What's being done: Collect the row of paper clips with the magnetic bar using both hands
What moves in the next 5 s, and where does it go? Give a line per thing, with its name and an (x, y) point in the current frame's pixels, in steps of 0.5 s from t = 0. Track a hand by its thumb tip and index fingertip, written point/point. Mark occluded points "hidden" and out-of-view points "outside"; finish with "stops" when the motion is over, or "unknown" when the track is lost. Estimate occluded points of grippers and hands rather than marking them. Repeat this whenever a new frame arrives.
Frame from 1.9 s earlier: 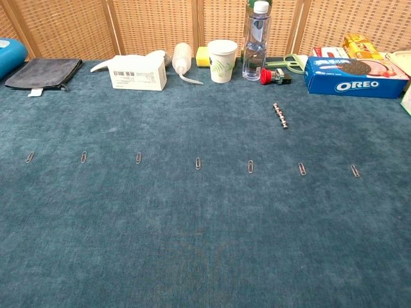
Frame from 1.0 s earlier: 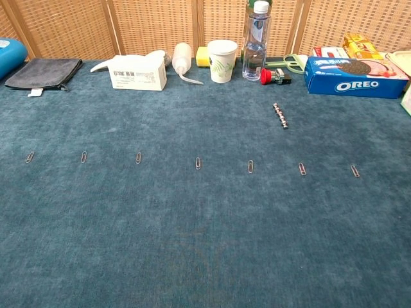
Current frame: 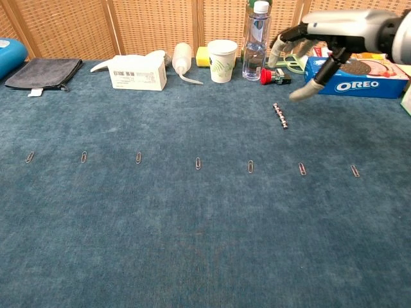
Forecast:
beaded silver magnetic bar: (280, 116) (280, 116) (280, 116) (280, 116) (280, 116) (280, 116) (280, 116) (284, 114) (290, 111) (294, 111) (296, 112)
right robot hand: (291, 98)/(272, 65) (278, 102)/(274, 78) (269, 110)/(274, 91) (264, 115)/(266, 91) (263, 109)/(255, 73) (270, 114)/(255, 67) (277, 123)/(264, 77) (287, 121)/(274, 76) (299, 113)/(288, 67) (299, 104)/(288, 57) (297, 77)/(293, 28)

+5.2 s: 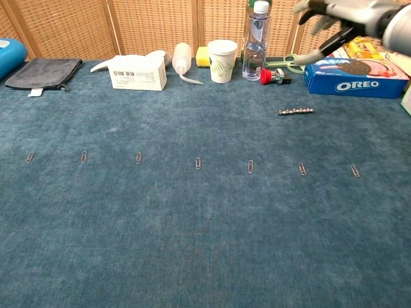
right robot hand: (295, 62)/(295, 12) (315, 53)/(315, 21) (316, 65)/(321, 49) (310, 73)/(314, 64) (309, 80)/(313, 76) (307, 89)/(311, 84) (306, 95)/(308, 91) (306, 97)/(307, 93) (309, 101)/(308, 98) (310, 107)/(310, 103) (309, 110)/(310, 105)

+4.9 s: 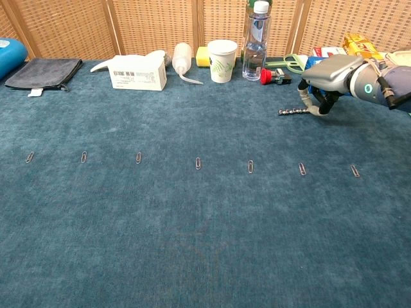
beaded silver magnetic bar: (296, 112) (296, 112) (296, 112) (296, 112) (295, 112) (294, 112) (293, 109) (293, 93) (310, 79) (337, 94) (355, 121)
right robot hand: (309, 109)/(310, 105) (310, 113)/(310, 105) (308, 113)/(308, 106) (309, 113)/(308, 107) (309, 113)/(307, 107) (306, 113)/(305, 107) (305, 110)/(304, 104) (306, 96)/(308, 90) (326, 83)/(327, 74) (354, 94)/(354, 87) (373, 117)/(372, 111)

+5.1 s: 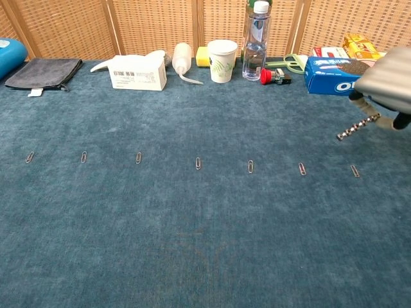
beaded silver magnetic bar: (359, 126) (368, 148) (373, 150) (342, 137) (320, 148) (321, 150) (304, 142) (273, 135) (270, 145) (268, 148) (245, 135)
metal paper clip: (354, 171) (354, 171) (352, 167) (319, 153) (300, 164) (300, 167) (282, 159) (250, 151) (249, 161) (249, 163) (224, 149)
metal paper clip: (302, 169) (302, 169) (302, 169) (302, 169) (302, 169) (300, 165) (283, 155) (251, 147) (249, 158) (248, 161) (224, 147)
metal paper clip: (250, 166) (250, 166) (250, 166) (250, 166) (250, 166) (250, 166) (250, 166) (250, 166) (250, 166) (247, 162) (222, 149)
right robot hand: (377, 121)/(376, 116) (385, 141)/(383, 135) (390, 144)/(387, 138) (359, 132)/(357, 125) (336, 142)/(335, 135) (337, 145)/(335, 138) (321, 138)/(320, 131) (290, 132)/(289, 124) (286, 141)/(284, 135) (285, 143)/(283, 137) (263, 131)/(261, 125)

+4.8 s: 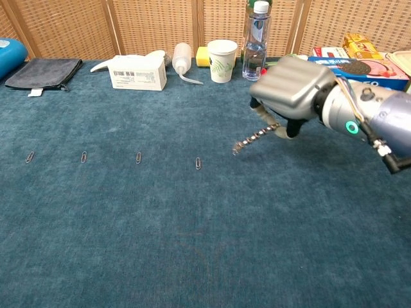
beaded silver magnetic bar: (258, 135) (225, 135) (213, 143) (210, 150) (210, 154) stops
metal paper clip: (237, 150) (203, 149) (192, 158) (191, 165) (193, 167) stops
metal paper clip: (237, 148) (203, 147) (192, 156) (191, 164) stops
metal paper clip: (236, 150) (202, 149) (190, 158) (189, 166) stops
right robot hand: (276, 131)/(274, 124) (243, 131)/(242, 125) (230, 139)/(228, 133) (226, 145)/(224, 139) (225, 141)/(213, 130) (246, 111)/(226, 93) (292, 77)/(273, 54) (358, 69)/(342, 40) outside outside outside
left robot hand: outside outside outside outside outside outside outside outside outside (48, 107)/(83, 69) (145, 108)/(165, 91)

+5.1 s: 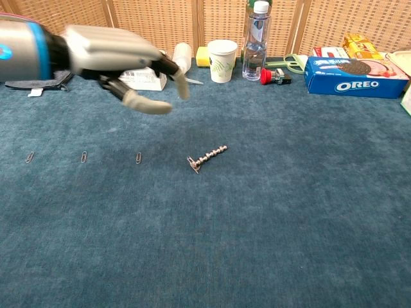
beaded silver magnetic bar: (211, 155) (211, 155) (211, 155) (211, 155) (200, 153) (187, 151) stops
metal paper clip: (193, 164) (193, 164) (193, 164) (193, 164) (187, 165) stops
metal paper clip: (192, 164) (192, 164) (192, 164) (192, 164) (186, 165) (183, 167) (185, 166) stops
left robot hand: (170, 108)/(185, 97) (219, 124)/(214, 119) (231, 149)/(221, 143) (236, 158)/(223, 151) (219, 154)/(206, 148) (197, 149)/(187, 144) (184, 134)/(187, 123) (145, 120)/(191, 80) (140, 115)/(169, 94) (148, 130)/(161, 123) (163, 139)/(184, 132)

